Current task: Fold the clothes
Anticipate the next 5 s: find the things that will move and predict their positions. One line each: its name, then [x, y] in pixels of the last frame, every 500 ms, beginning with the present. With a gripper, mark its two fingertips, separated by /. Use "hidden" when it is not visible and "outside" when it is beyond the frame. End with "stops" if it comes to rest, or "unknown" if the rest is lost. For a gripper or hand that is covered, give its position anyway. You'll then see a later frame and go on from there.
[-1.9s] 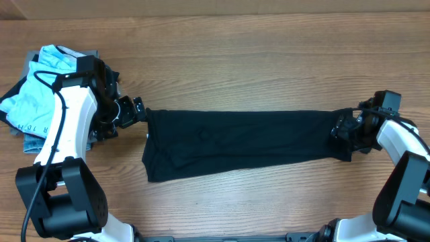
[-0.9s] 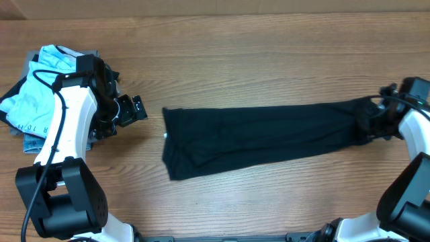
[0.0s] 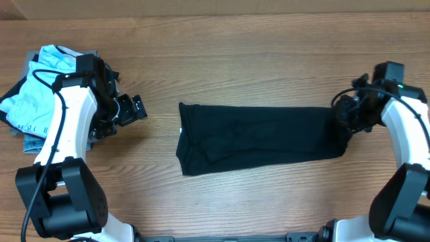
black garment: [261, 136] [252, 137] [245, 137] stops
robot's right gripper: [334, 120]/[334, 120] [295, 123]/[296, 123] [267, 125]/[268, 125] [255, 127]/[283, 122] [271, 112]/[271, 112] [255, 123]/[255, 123] [262, 112]/[262, 112] [267, 132]/[267, 132] [256, 155]/[258, 155] [257, 134]/[257, 134] [254, 108]/[254, 108]

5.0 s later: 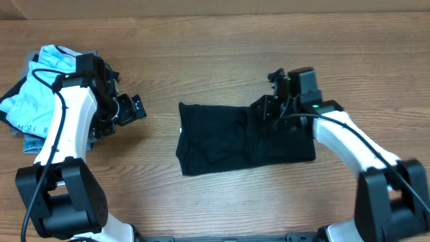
black garment: [245, 137] [243, 138] [243, 138] [243, 138] [243, 138] [243, 138] [243, 138] [243, 138] [243, 138] [255, 137] [291, 128]
robot's right gripper: [254, 108]/[254, 108] [235, 124]/[235, 124] [277, 97]/[277, 97] [283, 123]/[285, 123] [303, 98]/[308, 99] [326, 123]/[332, 125] [304, 132]/[322, 138] [301, 135]/[312, 139] [303, 137]/[305, 138] [316, 132]/[316, 133] [353, 120]/[353, 120]

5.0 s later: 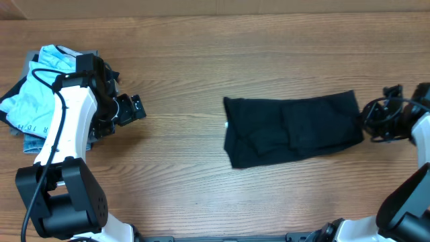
black garment: [291, 128] [283, 128] [273, 128] [251, 133] [250, 132] [253, 130] [282, 124] [294, 122] [288, 124] [280, 124] [279, 127]
robot's left gripper: [115, 131]/[144, 116] [115, 131]/[144, 116] [115, 131]/[144, 116] [115, 131]/[144, 116] [116, 113]/[143, 97] [185, 112]/[191, 110] [223, 129]/[227, 129] [228, 122]/[232, 122] [233, 130]/[233, 130] [237, 129]/[237, 129] [237, 129]/[237, 129]
robot's right gripper: [353, 120]/[353, 120] [338, 108]/[338, 108] [292, 111]/[292, 111] [272, 112]/[272, 112] [274, 111]/[274, 111] [290, 98]/[290, 98] [332, 98]/[332, 98] [338, 98]/[338, 98] [311, 101]/[311, 101] [282, 103]/[282, 103] [270, 120]/[270, 120]

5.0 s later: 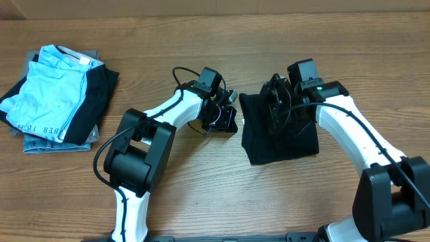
robot's left gripper: [237, 129]/[237, 129] [236, 129]/[236, 129] [235, 130]/[241, 129] [210, 118]/[212, 117] [243, 115]/[243, 115] [276, 119]/[276, 119] [287, 139]/[287, 139] [284, 150]/[284, 150] [299, 119]/[299, 119] [318, 132]/[318, 132] [314, 144]/[314, 144]
robot's right gripper: [270, 120]/[270, 120] [265, 119]/[266, 119] [251, 125]/[262, 122] [261, 108]/[281, 106] [335, 90]/[363, 104] [341, 91]/[370, 106] stops

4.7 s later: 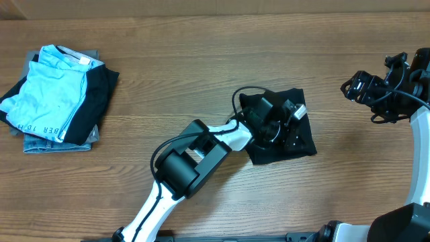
robot's left gripper: [311, 145]/[311, 145] [318, 137]/[318, 137] [309, 99]/[313, 99] [295, 110]/[295, 110] [296, 93]/[299, 94] [254, 104]/[256, 104] [246, 95]/[247, 95] [301, 98]/[301, 98] [294, 149]/[294, 149] [314, 126]/[314, 126] [293, 152]/[293, 152]

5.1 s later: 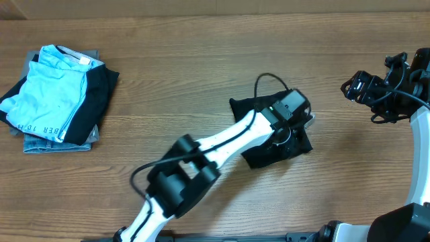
black garment: [271, 129] [271, 129] [271, 129] [271, 129] [271, 129] [272, 129] [272, 128] [266, 119] [247, 99] [199, 82] [119, 70]
robot's left gripper: [294, 148]/[295, 149] [267, 112]/[271, 113] [236, 120]/[267, 123] [234, 124]/[264, 126] [234, 126]/[263, 127] [242, 126]/[261, 125] [253, 125]/[257, 125] [251, 116]/[252, 116] [250, 94]/[252, 94] [198, 58]/[199, 57] [95, 41]/[97, 40]

